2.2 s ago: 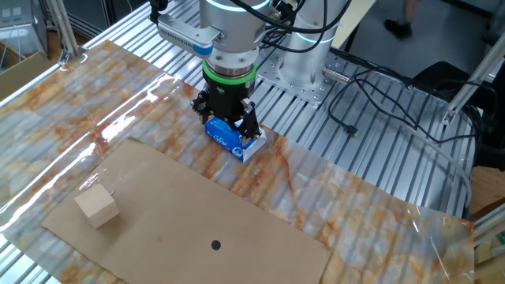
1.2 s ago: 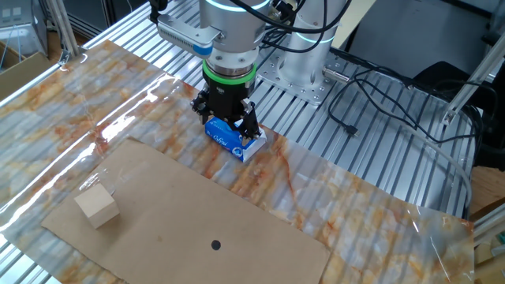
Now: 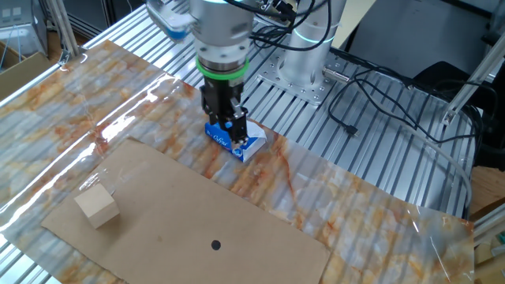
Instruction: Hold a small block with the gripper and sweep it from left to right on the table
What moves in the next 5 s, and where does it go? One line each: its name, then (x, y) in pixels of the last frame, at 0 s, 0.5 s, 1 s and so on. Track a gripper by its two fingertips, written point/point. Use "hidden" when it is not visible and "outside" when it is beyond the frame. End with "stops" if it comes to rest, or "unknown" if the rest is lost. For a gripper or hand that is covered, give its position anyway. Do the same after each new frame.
gripper: (235, 145)/(215, 123) (229, 145)/(220, 126) (224, 140)/(221, 134) (214, 138)/(214, 138) (197, 141)/(197, 141) (182, 146)/(182, 146) (166, 153)/(166, 153) (150, 159)/(150, 159) (130, 164)/(130, 164) (132, 164)/(132, 164) (131, 168)/(131, 168)

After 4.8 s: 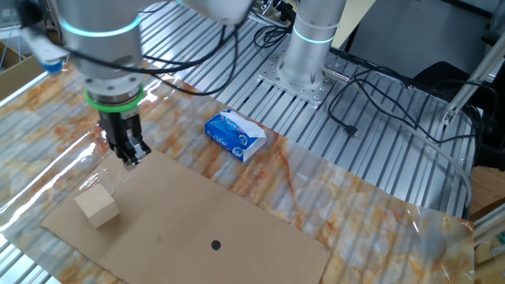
gripper: (130, 167)/(130, 167) (133, 169)/(133, 169) (133, 169)/(133, 169) (133, 169)/(133, 169) (134, 168)/(134, 168) (134, 168)/(134, 168) (133, 168)/(133, 168) (132, 170)/(132, 170) (133, 169)/(133, 169) (135, 170)/(132, 167) (139, 178)/(126, 164)

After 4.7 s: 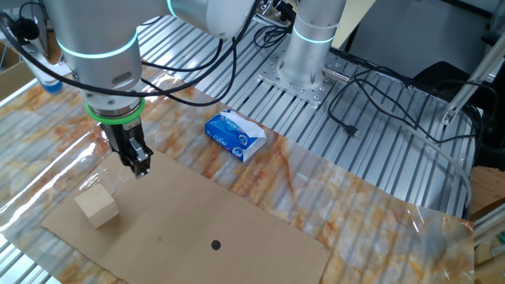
gripper: (137, 172)/(130, 165) (140, 181)/(125, 163) (140, 183)/(125, 165) (141, 183)/(125, 165) (141, 182)/(125, 165) (140, 183)/(125, 166) stops

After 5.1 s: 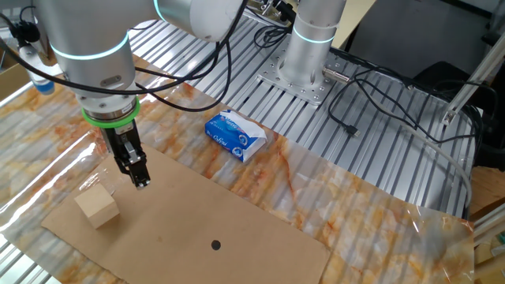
gripper: (141, 186)/(124, 161) (141, 186)/(124, 161) (143, 185)/(124, 157) (140, 191)/(120, 159) (130, 199)/(111, 165) (113, 208)/(94, 174) (96, 218)/(79, 182) (97, 221)/(81, 186) (96, 227)/(82, 192) (97, 231)/(83, 196) (99, 233)/(86, 198)

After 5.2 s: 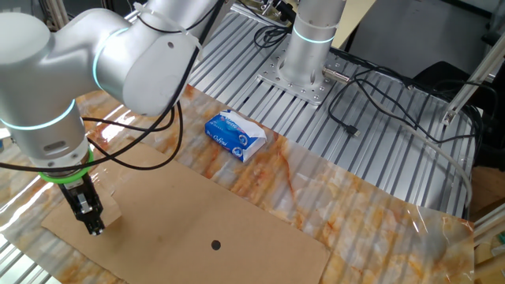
small wooden block: (99, 207) (102, 211) (106, 212) (113, 215) (123, 219) (133, 227) (142, 235) stops
gripper: (99, 232)/(87, 199) (98, 229)/(90, 206) (102, 229)/(92, 207) (109, 231)/(100, 209) (118, 237)/(109, 214) (132, 245)/(126, 220) (135, 257)/(130, 231) stops

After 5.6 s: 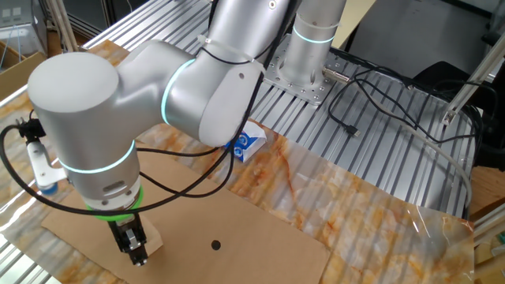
small wooden block: (142, 238) (142, 238) (142, 238) (146, 239) (150, 240) (154, 241) (166, 244) (180, 248) (187, 250) (196, 253) (204, 256)
gripper: (139, 258)/(128, 235) (140, 258)/(128, 235) (140, 258)/(129, 235) (141, 258)/(129, 235) (144, 259)/(133, 236) (151, 261)/(140, 238) (163, 263)/(152, 240) (176, 267)/(166, 243) (189, 271)/(179, 246) (199, 272)/(190, 247) (197, 276)/(189, 250)

